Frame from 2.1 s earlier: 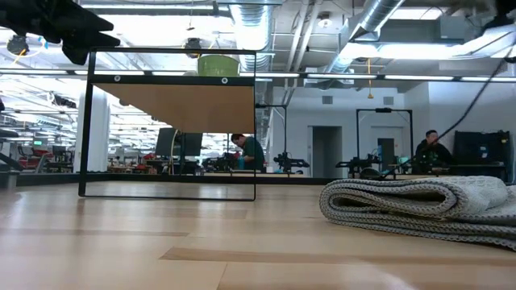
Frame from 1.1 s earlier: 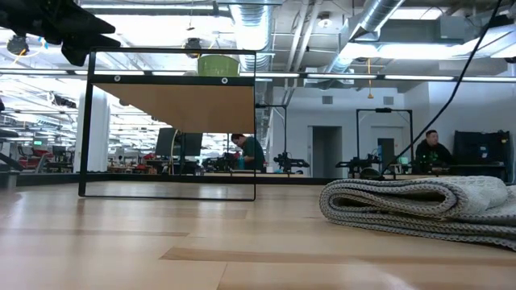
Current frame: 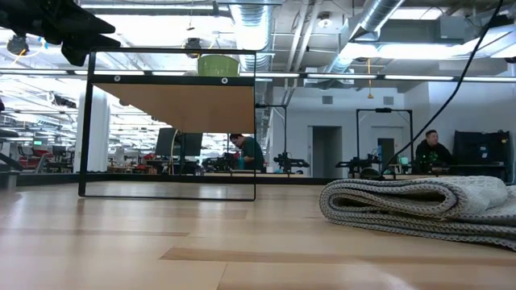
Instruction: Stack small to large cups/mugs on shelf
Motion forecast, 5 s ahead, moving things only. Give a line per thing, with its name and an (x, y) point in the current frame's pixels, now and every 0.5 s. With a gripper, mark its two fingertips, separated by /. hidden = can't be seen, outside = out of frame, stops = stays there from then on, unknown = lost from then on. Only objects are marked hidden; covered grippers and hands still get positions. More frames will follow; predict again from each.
large light green mug: hidden hidden hidden hidden hidden (512, 133) (487, 119) (402, 39) (328, 47) (278, 82) (227, 118)
folded grey towel: (427, 209) (427, 209) (427, 209) (427, 209) (427, 209) (427, 209) (419, 210) (412, 210) stops
robot's right gripper: outside outside outside outside outside outside (514, 82)/(514, 82) (405, 25)/(405, 26) (334, 21)/(334, 21) (270, 49)/(270, 49) (256, 83)/(256, 83)

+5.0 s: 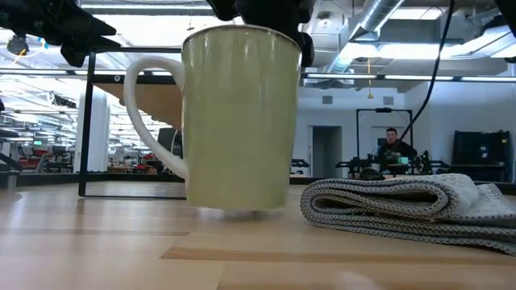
large light green mug: (227, 118) (218, 120) (209, 122) (206, 126) stops
robot's left gripper: (121, 47)/(117, 35) (121, 47)/(117, 35) (121, 47)/(117, 35) (121, 47)/(117, 35) (121, 47)/(117, 35) (121, 47)/(117, 35) (121, 47)/(117, 35) (122, 48)/(117, 36) (122, 52)/(120, 41) (122, 52)/(119, 40) (114, 7)/outside
robot's right gripper: (256, 83)/(256, 83) (241, 73)/(241, 73) (242, 91)/(243, 93) (239, 88)/(242, 92) (238, 84)/(243, 92) (241, 72)/(256, 98) outside/(284, 28) outside outside (407, 1)/(409, 12) (411, 20)/(412, 32)

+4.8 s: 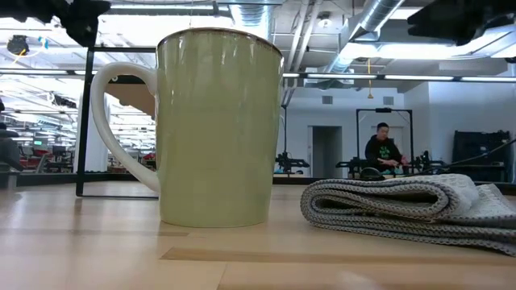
robot's left gripper: (112, 7)/outside outside outside outside (143, 58)/(137, 23) (151, 50)/(148, 6) (137, 78)/(133, 43) (128, 94)/(123, 60) (131, 96)/(125, 63) (155, 104)/(154, 77) (150, 104)/(149, 76)
robot's right gripper: (408, 21)/(409, 32) (411, 20)/(412, 31) (413, 31)/(413, 40) (413, 33)/(414, 43) stops

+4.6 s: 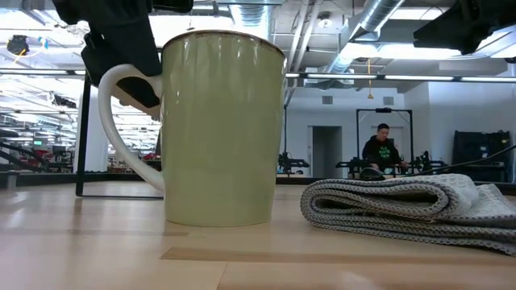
large light green mug: (210, 128) (210, 128) (209, 127) (209, 130) (213, 132) (203, 37) (204, 6) (208, 2) (205, 13) (202, 27) (202, 38)
robot's left gripper: (154, 104)/(153, 77) (148, 106)/(146, 79) (140, 124)/(135, 100) (150, 119)/(149, 116) (159, 120)/(158, 117) (159, 6)/(157, 1) outside outside outside (176, 21)/(174, 19) (169, 40)/(167, 38)

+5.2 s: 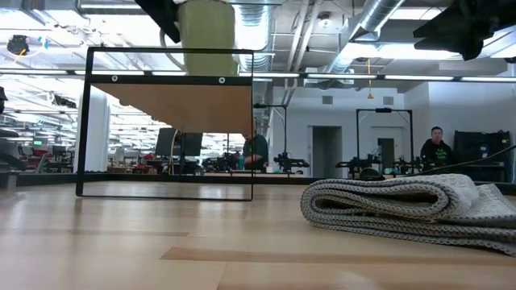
large light green mug: (202, 42) (201, 50) (201, 56) stops
robot's left gripper: (175, 40)/(173, 38) (172, 54)/(170, 52) (176, 56)/(171, 50) (177, 56)/(172, 51) (176, 58)/(173, 53) (176, 58)/(173, 53) (172, 60)/(169, 55) (174, 60)/(170, 55) (176, 62)/(168, 51) (176, 64)/(167, 51) (179, 43)/(171, 29)

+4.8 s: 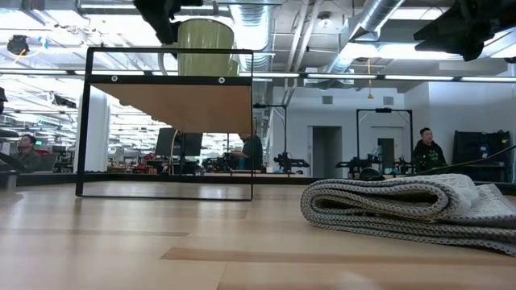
robot's left gripper: (177, 60)/(168, 46) (182, 24)/(179, 12) outside outside (141, 1)/outside (131, 29)/(133, 23) (132, 60)/(136, 56) (134, 82)/(138, 80) (137, 74)/(141, 70) (138, 84)/(144, 82) (138, 87)/(144, 87)
robot's right gripper: (414, 38)/(415, 49) (414, 38)/(415, 49) (411, 30)/(415, 38) outside/(417, 1) (404, 17)/(409, 23) (394, 48)/(402, 52) (393, 56)/(399, 60) (393, 64)/(399, 69) (392, 71)/(398, 76) (392, 72)/(398, 77) (393, 76)/(401, 79)

